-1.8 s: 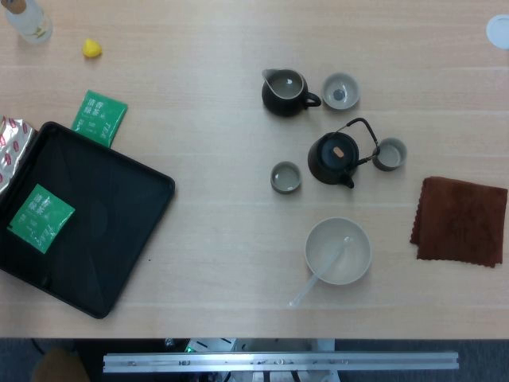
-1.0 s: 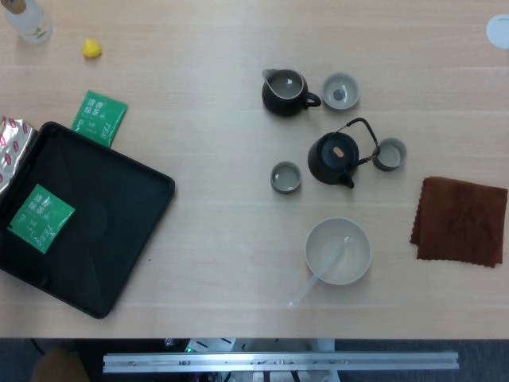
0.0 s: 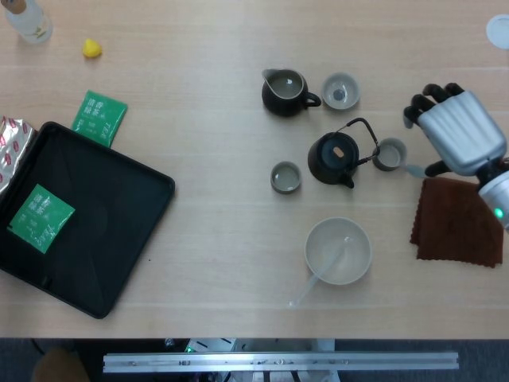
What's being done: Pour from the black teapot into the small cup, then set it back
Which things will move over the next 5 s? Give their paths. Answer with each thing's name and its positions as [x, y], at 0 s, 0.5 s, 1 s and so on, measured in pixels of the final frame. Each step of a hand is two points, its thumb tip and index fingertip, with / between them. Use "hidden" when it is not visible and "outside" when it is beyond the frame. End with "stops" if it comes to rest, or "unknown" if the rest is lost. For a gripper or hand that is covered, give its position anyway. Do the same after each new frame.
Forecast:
black teapot: [335, 158] [335, 158] [335, 158] [335, 158] [335, 158] [339, 165] [344, 172] [347, 175] [347, 175] [347, 175] [342, 174]
right hand: [406, 168]/[408, 125] [352, 159]/[373, 116] [334, 155]/[355, 115] [325, 150]/[344, 111] [332, 155]/[351, 117] [349, 176]/[367, 135] [365, 194]/[380, 151] [380, 197]/[382, 153] [390, 185]/[369, 147] [379, 187]/[356, 156] [360, 185]/[334, 157]

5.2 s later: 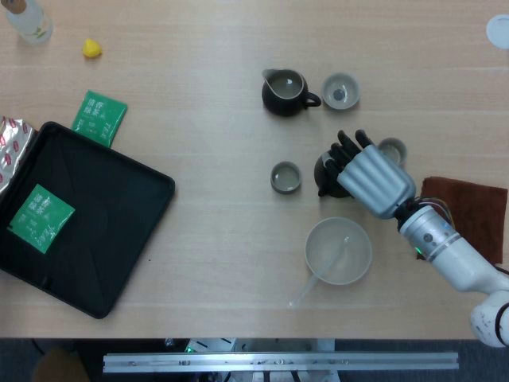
black teapot: [340, 174] [325, 162] [324, 161] [324, 161] [324, 161] [324, 161] [322, 163] [315, 160] stops
right hand: [352, 183]/[325, 157] [340, 169]/[312, 140] [332, 159]/[303, 127] [330, 154]/[307, 122] [325, 150]/[299, 119] [331, 159]/[311, 131] [324, 158]/[297, 113] [314, 156]/[295, 117] [307, 158]/[290, 119] [297, 167]/[280, 126] [289, 168]/[276, 127]

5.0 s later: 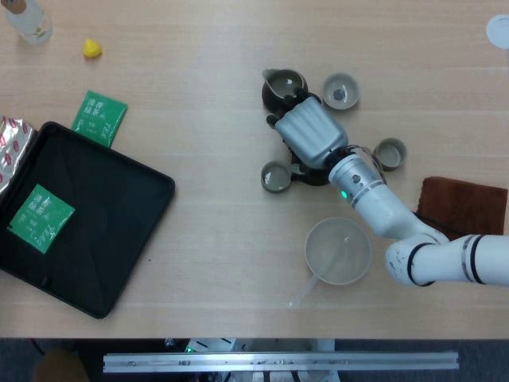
black teapot: [315, 160] [320, 165] [332, 173] [339, 180] [345, 185] [347, 188] [347, 189] [344, 184] [332, 174] [330, 166] [335, 156]
right hand: [289, 168]/[276, 127] [299, 172]/[282, 133] [311, 177]/[301, 140] [321, 181]/[312, 145] [332, 190]/[325, 154] [338, 198]/[333, 161] [340, 196]/[339, 161] [330, 192]/[337, 159] [304, 182]/[334, 154] [310, 161]/[333, 146] [320, 146]/[336, 138]

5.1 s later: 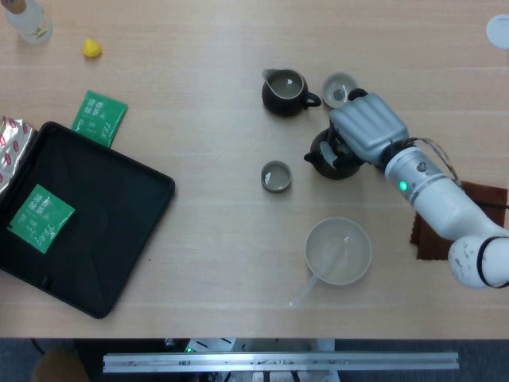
black teapot: [336, 154] [355, 146] [406, 135] [437, 133] [440, 129] [438, 124] [437, 119] [437, 120] [431, 128] [400, 140] [361, 154]
right hand: [322, 143]/[336, 136] [340, 138]/[353, 131] [390, 128]/[402, 123] [418, 127]/[428, 123] [416, 130]/[424, 125] [407, 134]/[414, 128] [402, 137]/[407, 131] [402, 138]/[408, 131] [403, 135]/[411, 129] [380, 140]/[391, 133] [348, 152]/[360, 142]

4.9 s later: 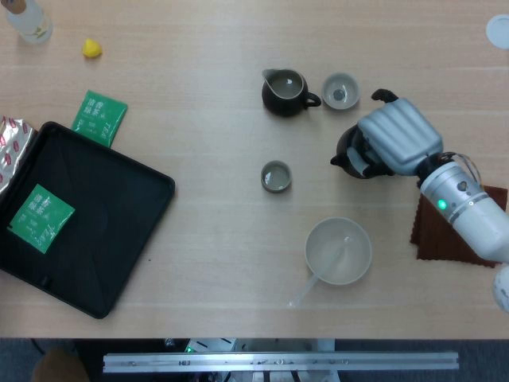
black teapot: [363, 151] [352, 163] [341, 170] [335, 172] [333, 172] stops
right hand: [350, 150]/[363, 140] [338, 162]/[350, 150] [329, 169]/[340, 158] [323, 172]/[332, 161] [321, 175]/[323, 160] [317, 174]/[306, 145] [329, 160]/[306, 106] [399, 167]/[387, 82] [479, 172]/[480, 80] outside outside

